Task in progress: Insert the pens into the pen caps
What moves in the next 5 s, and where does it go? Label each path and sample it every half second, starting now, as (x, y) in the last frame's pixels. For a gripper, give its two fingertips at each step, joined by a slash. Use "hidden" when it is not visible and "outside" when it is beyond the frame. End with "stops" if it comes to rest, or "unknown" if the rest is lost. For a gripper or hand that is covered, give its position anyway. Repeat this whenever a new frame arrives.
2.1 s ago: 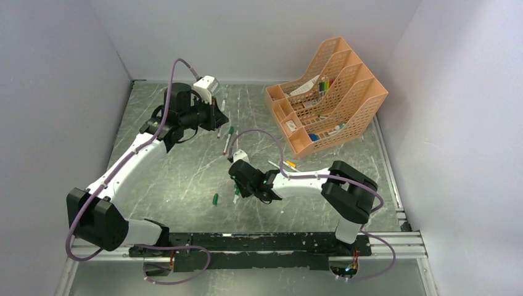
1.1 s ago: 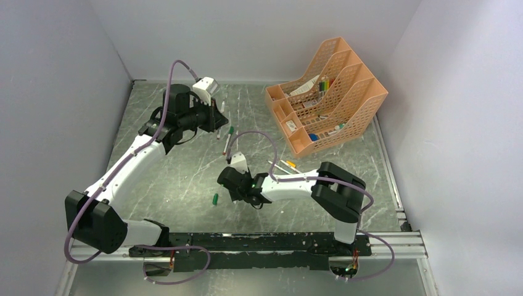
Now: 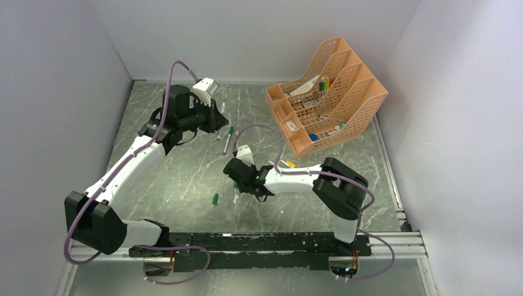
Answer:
white pen: (221, 121) (221, 121) (222, 121) (232, 128) (250, 137) (259, 141) (259, 141) (259, 141) (259, 140) (260, 136) (258, 133)
green pen cap: (236, 186) (236, 186) (235, 185) (266, 136) (266, 125) (263, 112) (259, 111) (257, 111) (258, 112) stops
robot's left gripper: (227, 121)/(227, 121) (226, 121)/(227, 121) (227, 121)/(227, 121) (236, 125)/(236, 125) (261, 138)/(261, 139) (268, 141)/(268, 141) (268, 142)/(268, 142) (268, 142)/(268, 142) (268, 139)/(268, 139) (268, 134)/(268, 134) (264, 129)/(264, 129)
robot's right gripper: (243, 183)/(249, 181) (238, 183)/(245, 180) (239, 181)/(240, 180) (255, 155)/(256, 155) (269, 118)/(270, 117) (263, 109)/(264, 109) (258, 109)/(259, 109) (257, 110)/(258, 110) (259, 111)/(260, 110) (259, 115)/(260, 114) (258, 119)/(263, 116)

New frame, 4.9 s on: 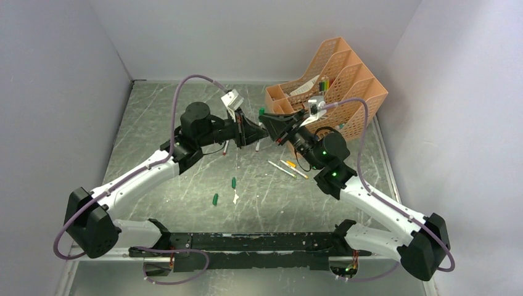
white pen: (259, 133) (254, 130) (254, 132) (256, 135) (259, 139) (260, 142) (258, 139) (253, 124) (237, 140) (233, 143) (233, 144)
green pen cap: (261, 114) (258, 113) (257, 114) (260, 117) (265, 121) (266, 125) (265, 122) (258, 109) hidden hidden hidden
robot's left gripper: (266, 131)/(266, 131) (262, 129)/(262, 129) (262, 134)/(262, 134) (263, 134)/(263, 135) (269, 138)/(269, 138) (269, 141)/(269, 141) (268, 143)/(268, 143) (260, 124)/(260, 124) (241, 141)/(241, 141) (233, 141)/(234, 141) (233, 144)/(235, 144)
robot's right gripper: (260, 116)/(263, 114) (255, 119)/(267, 111) (250, 113)/(253, 111) (252, 116)/(254, 114) (261, 120)/(262, 119) (261, 124)/(262, 123) (261, 125)/(263, 124) (272, 138)/(281, 136) (276, 155)/(285, 154) (276, 162)/(285, 161) (277, 162)/(286, 162)

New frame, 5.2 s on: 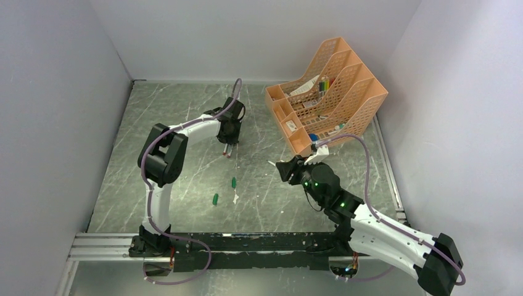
white pen: (282, 168) (282, 168) hidden hidden (275, 173) (269, 144) (267, 137) (266, 133) (264, 134) (265, 130) (264, 127)
robot's left gripper: (233, 144)/(236, 144) (234, 132)/(237, 133) (231, 119)/(235, 119) (231, 122)/(235, 124) (232, 122)/(236, 123) (253, 126)/(255, 128) (262, 129)/(262, 131) (264, 127)/(265, 129) (267, 126)/(267, 128) (268, 125)/(268, 125) (269, 121)/(269, 121)
robot's right gripper: (278, 162)/(286, 162) (277, 159)/(285, 158) (272, 171)/(283, 167) (272, 171)/(282, 167) (275, 172)/(276, 172) (268, 141)/(269, 140) (265, 133)/(266, 133) (265, 131)/(266, 130) (263, 133)/(264, 132) (262, 136)/(266, 133) (265, 141)/(266, 140)

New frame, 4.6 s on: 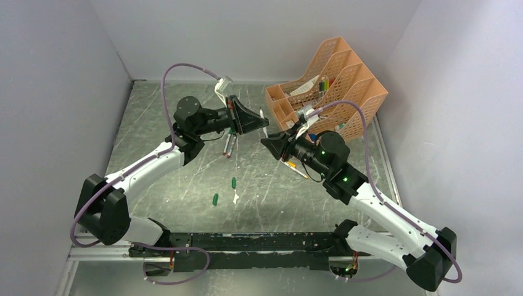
white pen: (265, 128) (264, 126) (262, 123) (258, 118) (225, 108) (217, 117) (217, 117) (217, 118) (216, 118) (215, 117) (210, 114)
robot's left gripper: (268, 122)/(268, 122) (269, 121)/(269, 122) (269, 125)/(269, 126) (264, 119)/(264, 120) (228, 110)/(230, 110) (219, 117)/(220, 118) (219, 118)/(220, 118) (220, 118)/(221, 118) (220, 118)/(221, 118) (219, 118)/(220, 118) (213, 114)/(214, 114)
robot's right gripper: (262, 139)/(267, 136) (264, 141)/(265, 140) (260, 137)/(261, 136) (256, 143)/(264, 137) (242, 183)/(244, 182) (228, 187)/(229, 186) (230, 187)/(231, 187) (237, 182)/(238, 182) (234, 177)/(235, 177) (230, 174)/(235, 172) (227, 179)/(235, 176)

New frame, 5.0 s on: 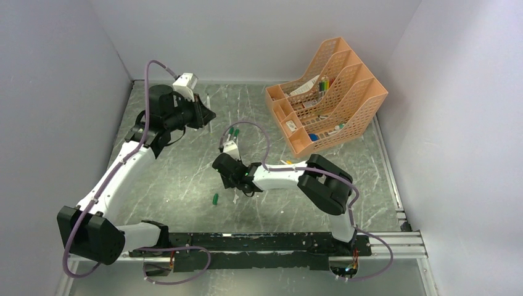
white pen: (209, 114) (207, 114) (218, 117) (240, 130) (247, 135) (251, 132) (252, 131) (253, 133) stops
green pen cap: hidden hidden hidden (266, 127) (263, 111) (261, 101) (257, 101) (257, 101) (256, 104) stops
robot's left gripper: (213, 114)/(214, 114) (211, 114)/(212, 114) (223, 116)/(224, 116) (246, 128)/(246, 129) (254, 135)/(254, 136) (258, 136)/(258, 136) (259, 134)/(259, 135) stops
robot's right gripper: (226, 179)/(235, 176) (229, 178)/(230, 177) (252, 156)/(254, 156) (268, 121)/(269, 121) (265, 108)/(266, 108) (260, 96)/(261, 96) (258, 97)/(259, 97) (258, 97)/(259, 97) (257, 99)/(258, 99) (257, 102)/(258, 102) (259, 104)/(260, 104)

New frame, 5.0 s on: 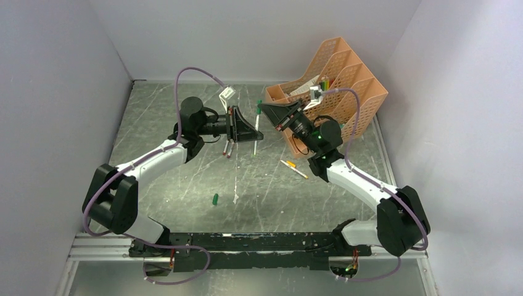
white pen: (257, 134) (256, 129) (252, 125) (254, 127) (256, 131) (257, 131) (259, 133) (258, 138) (256, 141) (254, 144) (254, 146)
green pen cap: (259, 107) (258, 111) (254, 108) (257, 112) (260, 117) (261, 116) (263, 119) (262, 123) hidden hidden (258, 132)
robot's left gripper: (262, 135)/(262, 136) (263, 131)/(264, 131) (258, 123)/(259, 124) (261, 127)/(262, 127) (262, 130)/(263, 131) (263, 130)/(264, 131) (265, 131)/(265, 132) (264, 138)/(264, 138) (262, 141)/(263, 142) (260, 144)/(261, 145) (260, 145)/(261, 146)
robot's right gripper: (260, 105)/(260, 104) (260, 110)/(260, 109) (258, 111)/(264, 108) (257, 102)/(266, 96) (254, 107)/(263, 103) (259, 105)/(260, 105) (260, 109)/(262, 109) (259, 117)/(261, 116) (258, 122)/(260, 121) (255, 125)/(256, 125) (255, 125)/(257, 125)

